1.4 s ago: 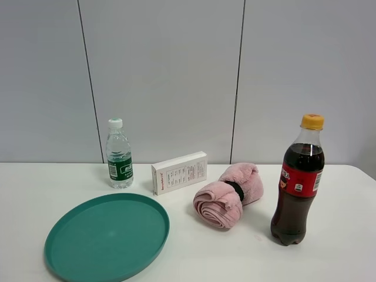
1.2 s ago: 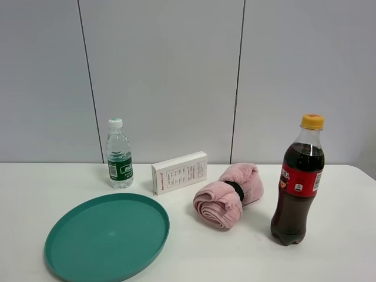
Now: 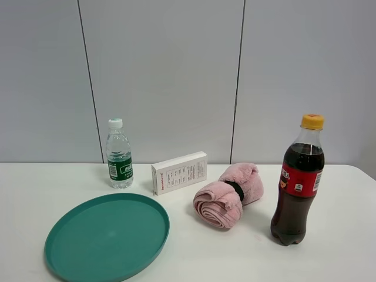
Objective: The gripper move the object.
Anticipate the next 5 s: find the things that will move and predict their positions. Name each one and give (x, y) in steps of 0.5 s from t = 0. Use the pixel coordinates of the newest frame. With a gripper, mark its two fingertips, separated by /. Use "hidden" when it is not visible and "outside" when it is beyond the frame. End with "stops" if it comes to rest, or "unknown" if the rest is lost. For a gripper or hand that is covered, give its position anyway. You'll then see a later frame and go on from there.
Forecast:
black robot gripper: outside outside outside (157, 45)/(216, 57) (167, 92)/(223, 95) (182, 136)/(234, 133) (193, 146)/(244, 145) (205, 156)/(254, 158) (208, 168)/(255, 170) (208, 172)/(256, 177) (209, 178)/(256, 184)

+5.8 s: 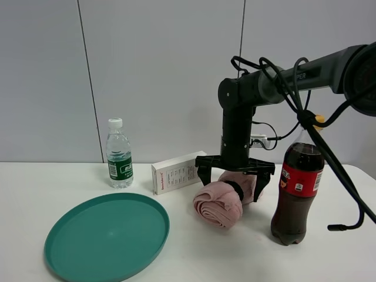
rolled pink towel with black band: (228, 195) (231, 201) (231, 190) (208, 120) (154, 43) (91, 49) (71, 130) (82, 181) (89, 198) (94, 212) (95, 215)
black robot gripper: (209, 194)/(255, 202) (222, 198)/(243, 201) (223, 186)/(243, 189) (203, 113)/(223, 120) (145, 38)/(165, 41) (72, 53)/(93, 47) (68, 153)/(82, 140) (80, 202)/(92, 188) (86, 218)/(99, 204) (88, 227)/(102, 213) outside

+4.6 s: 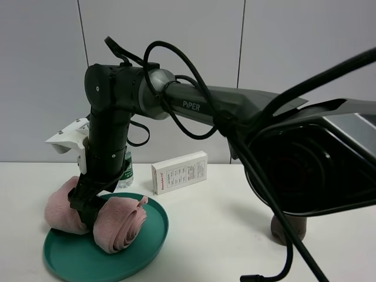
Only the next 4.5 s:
black robot gripper: (88, 229)/(103, 214) outside outside (152, 8)/(191, 0) (133, 54)/(179, 37) (225, 74)/(264, 55) (313, 78)/(344, 61) outside outside outside

